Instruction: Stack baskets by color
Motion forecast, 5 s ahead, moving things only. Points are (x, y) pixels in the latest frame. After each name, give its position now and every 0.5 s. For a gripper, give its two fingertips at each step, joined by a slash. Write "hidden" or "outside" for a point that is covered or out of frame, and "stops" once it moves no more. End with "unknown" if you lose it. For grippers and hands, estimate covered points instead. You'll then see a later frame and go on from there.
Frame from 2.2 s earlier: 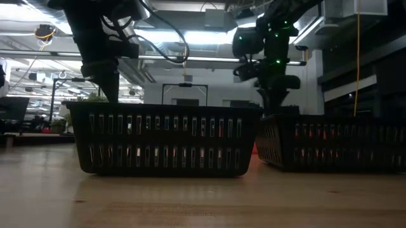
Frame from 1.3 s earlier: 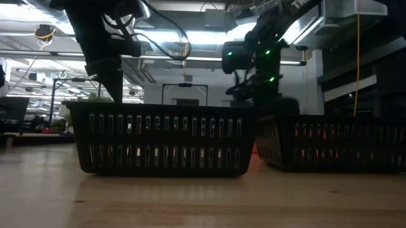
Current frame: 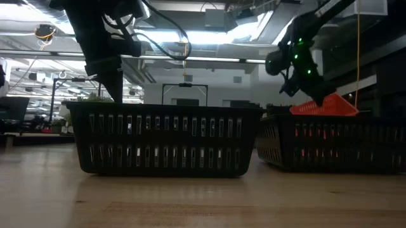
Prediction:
red plastic basket: (324, 110) (314, 120) (311, 124) (311, 124) (311, 124) (309, 132) (308, 136) stops
robot's right gripper: (322, 107)/(322, 107) (314, 115)/(314, 114) (320, 111)/(315, 106) (314, 106)/(313, 101) (313, 116)/(312, 110) (303, 128)/(302, 123) (299, 119)/(299, 115) (324, 123)/(325, 123) (315, 133)/(318, 130) (311, 134)/(315, 132) (337, 128)/(340, 131)

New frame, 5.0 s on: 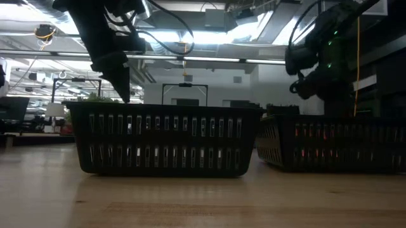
black slotted basket: (164, 139) (164, 139) (164, 139) (164, 139) (170, 126) (188, 95) (191, 85) (197, 111) (191, 117) (191, 135) (191, 135)
robot's left gripper: (129, 99)/(130, 101) (176, 82)/(176, 77) (185, 111)/(183, 107) (174, 113)/(171, 109) (165, 151)/(163, 151) (191, 96)/(191, 96) (184, 86)/(184, 86) (194, 112)/(194, 112) (188, 119)/(188, 119) (190, 122)/(190, 123) (219, 106)/(220, 103)
robot's right gripper: (337, 128)/(340, 131) (374, 120)/(378, 124) (370, 115)/(373, 120) (367, 116)/(370, 120) (366, 116)/(369, 120) (360, 116)/(363, 119) stops

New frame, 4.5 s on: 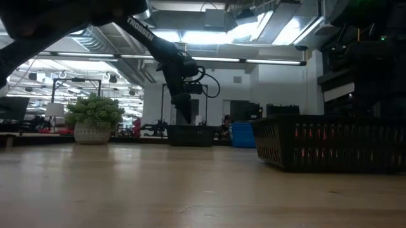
black slotted basket: (335, 143) (335, 143) (335, 143) (335, 143) (323, 144) (254, 103) (205, 96) (194, 114) (194, 117) (193, 121) (193, 127)
robot's left gripper: (190, 122)/(190, 123) (219, 106)/(220, 103) (261, 111)/(261, 111) (282, 118)/(285, 116) (275, 155)/(278, 155) (221, 92)/(221, 92) (186, 96)/(186, 96) (182, 117)/(182, 117) (183, 117)/(183, 117) (185, 117)/(185, 117) (187, 106)/(188, 106)
robot's right gripper: (358, 115)/(360, 118) (359, 115)/(361, 118) (380, 122)/(383, 124) (371, 121)/(375, 122) (371, 121)/(375, 122) (370, 120)/(374, 122) (366, 119)/(370, 121) (360, 117)/(364, 120) stops

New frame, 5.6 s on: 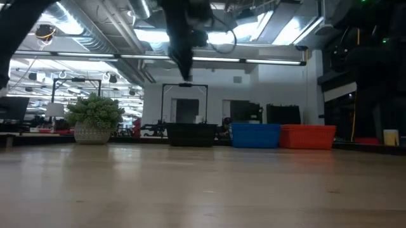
robot's left gripper: (188, 80)/(189, 80) (144, 47)/(145, 44) (120, 51)/(119, 45) (112, 64)/(109, 58) stops
robot's right gripper: (361, 117)/(364, 120) (351, 68)/(348, 75) outside/(342, 10) outside/(343, 5) (352, 21)/(338, 32) (358, 57)/(342, 65) (340, 53)/(329, 57) (331, 57)/(323, 60) (336, 55)/(326, 58) stops

